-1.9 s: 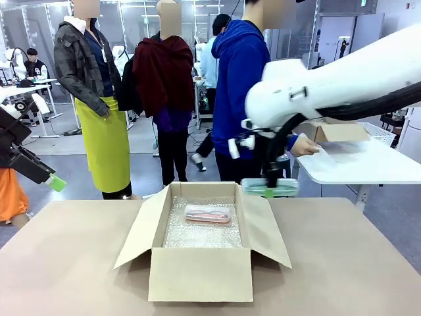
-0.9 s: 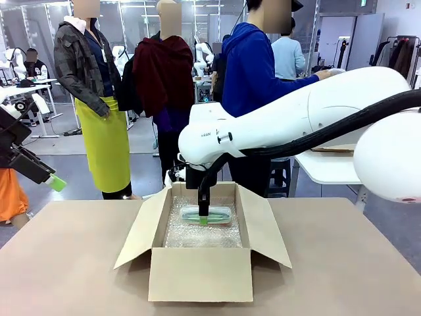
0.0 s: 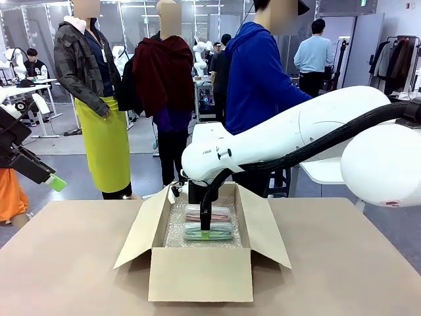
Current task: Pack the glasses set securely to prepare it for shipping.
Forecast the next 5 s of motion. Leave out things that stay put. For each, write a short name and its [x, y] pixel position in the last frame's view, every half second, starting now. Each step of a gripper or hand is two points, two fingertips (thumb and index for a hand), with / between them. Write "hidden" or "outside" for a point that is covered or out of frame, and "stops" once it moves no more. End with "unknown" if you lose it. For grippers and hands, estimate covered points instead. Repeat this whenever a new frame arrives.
hand on the left: outside outside outside outside outside outside outside outside [284, 162]/[277, 169] [283, 169]/[276, 175] [282, 174]/[275, 179]
hand on the right: outside outside outside outside outside outside outside [299, 118]/[306, 117] [286, 119]/[292, 117] outside outside
robot's right gripper: [205, 227]/[204, 239] [206, 222]/[205, 236] [206, 224]/[205, 238] [206, 223]/[205, 238] [206, 223]/[205, 237] [211, 196]/[208, 211] [232, 191]/[220, 205] [261, 204]/[244, 215] [295, 204]/[275, 212] [304, 200]/[282, 206] [303, 200]/[282, 207]

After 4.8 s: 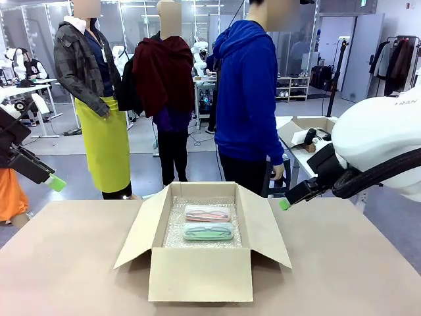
robot's left gripper: [62, 188]/[54, 175] [63, 181]/[50, 178] [86, 188]/[73, 203] [103, 194]/[93, 210] [103, 195]/[92, 211] [113, 206]/[104, 222] [122, 222]/[114, 238] [131, 229]/[123, 247] [137, 231]/[131, 247] [135, 229]/[133, 240] [133, 226]/[132, 227]

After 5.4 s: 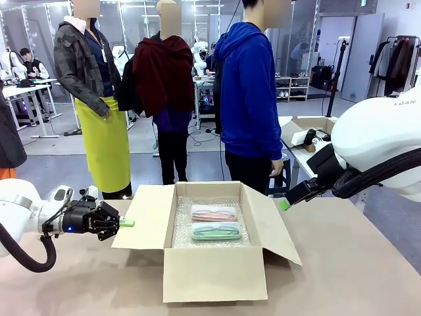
green glasses case: [216, 231] [216, 231] [200, 230] [154, 231] [107, 232] [93, 231] [86, 229] [80, 228] stops
pink glasses case: [214, 213] [214, 213] [200, 213] [157, 213] [114, 213] [101, 213] [94, 212] [87, 211] stops
cardboard box with bubble wrap lining: [210, 236] [210, 236] [191, 234] [141, 234] [90, 234] [75, 233] [69, 232] [63, 231] stops
cardboard box: [318, 136] [318, 136] [318, 136] [318, 136] [318, 136] [319, 135] [319, 134] [319, 132] [321, 126] [323, 119] [322, 111]
hand on the left: [280, 172]/[272, 176] [278, 172]/[270, 176] [277, 172]/[268, 177] [282, 168]/[273, 173] [287, 164]/[278, 169] [292, 152]/[285, 158] [296, 139]/[293, 145] [301, 126]/[301, 132] [298, 116]/[301, 123] [296, 105]/[302, 114] [288, 95]/[296, 103]
robot's left gripper: [134, 227]/[134, 227] [134, 226]/[134, 227] [113, 223]/[113, 224] [63, 221]/[63, 221] [2, 220]/[2, 220] outside outside outside outside outside outside

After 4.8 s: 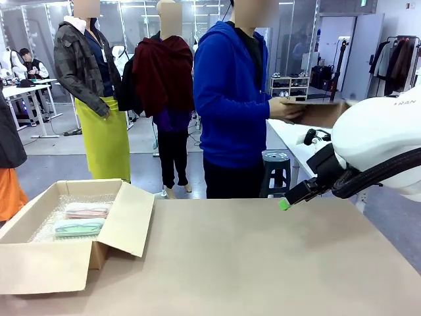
cardboard box: [324, 115] [319, 105] [286, 126] [219, 190] [195, 224] [194, 231] stops
bubble wrap sheet: hidden hidden hidden [222, 182] [196, 213] [196, 221] stops
hand on the left: [295, 99]/[303, 108] [278, 90]/[287, 96] [237, 99]/[241, 105] [170, 138]/[163, 142] [154, 172]/[148, 168] [155, 181]/[148, 179] [165, 185]/[159, 187] [197, 189]/[191, 194] [257, 179]/[251, 184] [266, 172]/[259, 177] [274, 167]/[266, 172]
hand on the right: outside outside outside [250, 153]/[261, 156] [227, 178]/[237, 179] [237, 185]/[242, 187] [252, 179]/[251, 184] [261, 167]/[263, 171] [265, 156]/[267, 161] outside outside
robot's left gripper: outside outside [6, 197]/[12, 176] [39, 206]/[33, 189] [44, 209]/[37, 194] stops

